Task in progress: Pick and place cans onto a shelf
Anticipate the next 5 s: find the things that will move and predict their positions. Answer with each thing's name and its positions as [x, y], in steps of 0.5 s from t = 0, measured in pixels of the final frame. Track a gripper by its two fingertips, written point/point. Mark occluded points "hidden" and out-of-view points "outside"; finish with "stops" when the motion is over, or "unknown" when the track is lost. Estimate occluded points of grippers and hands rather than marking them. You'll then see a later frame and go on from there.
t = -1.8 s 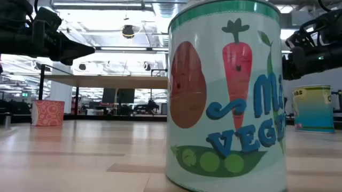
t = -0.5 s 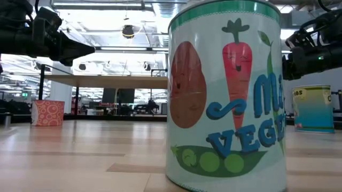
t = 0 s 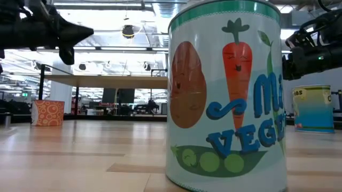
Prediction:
small tan can: hidden hidden hidden hidden hidden hidden hidden hidden [131, 36] [98, 58] [88, 73]
robot's left gripper: [93, 32]/[93, 32] [113, 27]/[113, 27] [152, 44]/[152, 44] [190, 90]/[190, 90] [189, 107]/[190, 108] [188, 114]/[188, 116] [192, 118]/[192, 119] [188, 49]/[188, 49] [127, 28]/[127, 28] [106, 62]/[106, 62] [99, 73]/[99, 73]

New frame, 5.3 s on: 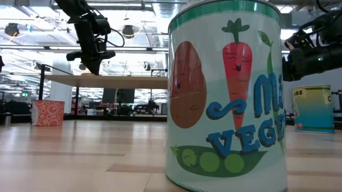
yellow and blue olives can: [313, 109] [313, 109] [313, 109] [313, 109] [313, 109] [313, 109] [313, 109] [313, 109] [311, 108] [307, 106] [305, 105]
robot's left gripper: [97, 76]/[97, 76] [97, 76]/[98, 76] [101, 63]/[104, 63] [117, 38]/[117, 38] [112, 36]/[112, 36] [117, 24]/[117, 24] [120, 30]/[120, 30] stops
robot's right gripper: [259, 79]/[259, 79] [259, 79]/[259, 79] [259, 79]/[259, 79] [259, 79]/[259, 79] [259, 79]/[259, 79] [257, 54]/[257, 55] [266, 59]/[266, 59] [296, 57]/[295, 59] [320, 87]/[316, 86] [311, 96]/[310, 94] [262, 62]/[262, 62]

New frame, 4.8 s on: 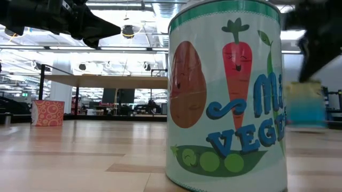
yellow and blue olives can: [305, 105] hidden [154, 96] [152, 100] [150, 104] [149, 106] [149, 106] [150, 104] [154, 94] [143, 85] [129, 75]
robot's left gripper: [120, 30]/[120, 30] [121, 32]/[121, 32] [122, 36]/[122, 36] [122, 37]/[121, 37] [120, 39]/[120, 39] [142, 41]/[142, 41] [156, 64]/[156, 63] [155, 86]/[154, 87] [152, 81]/[152, 81] [143, 22]/[143, 22] [123, 45]/[123, 45]
robot's right gripper: [298, 83]/[298, 82] [208, 54]/[208, 54] [157, 78]/[157, 77] [148, 86]/[148, 85] [187, 49]/[186, 49] [216, 58]/[216, 58] [241, 77]/[241, 77] [246, 76]/[245, 76] [245, 71]/[244, 71] stops

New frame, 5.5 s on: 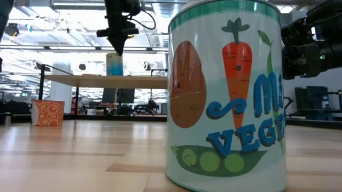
robot's left gripper: [120, 55]/[120, 55] [117, 58]/[117, 58] [117, 58]/[117, 58] [116, 58]/[116, 58] [116, 58]/[116, 58] [116, 58]/[116, 58] [116, 58]/[116, 58] [116, 58]/[116, 58] [116, 58]/[117, 58] [127, 40]/[127, 40] [142, 31]/[142, 31]

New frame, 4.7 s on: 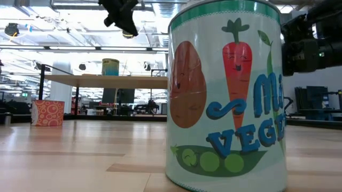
robot's left gripper: [137, 35]/[138, 35] [137, 34]/[137, 33] [136, 35]/[136, 34] [135, 36]/[135, 36] [135, 38]/[135, 37] [133, 40]/[133, 40] [133, 38]/[133, 38] [131, 43]/[131, 43] [130, 44]/[130, 44] [127, 49]/[127, 49] [135, 75]/[135, 75]
robot's right gripper: [244, 66]/[244, 66] [241, 87]/[241, 87] [265, 95]/[267, 94] [270, 113]/[277, 111] [269, 125]/[273, 123] [263, 113]/[264, 113] [207, 73]/[207, 73] [153, 99]/[153, 99] [143, 119]/[143, 118] [163, 77]/[161, 75] [209, 66]/[209, 66]

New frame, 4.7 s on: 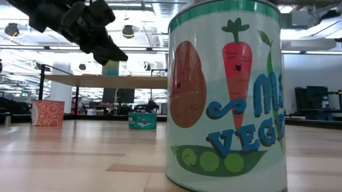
teal tuna can: [142, 121] [142, 121] [141, 121] [144, 95] [143, 57] [130, 66] [131, 75] [131, 75] [132, 72] [134, 73] [136, 78]
robot's left gripper: [127, 59]/[127, 59] [143, 90]/[142, 89] [143, 114]/[142, 116] [146, 102]/[146, 102] [144, 34]/[144, 34] [135, 64]/[135, 64] [136, 73]/[136, 73] [136, 73]/[136, 73] [135, 66]/[135, 66] [139, 70]/[139, 70] [140, 70]/[141, 70]
robot's right gripper: [184, 81]/[184, 81] [221, 63]/[220, 63] [229, 71]/[229, 71] [229, 73]/[229, 73] [229, 74]/[229, 74] [228, 72]/[228, 72] [227, 72]/[227, 72] [227, 72]/[227, 72] [227, 72]/[227, 72] [226, 70]/[226, 70] [226, 70]/[226, 70]

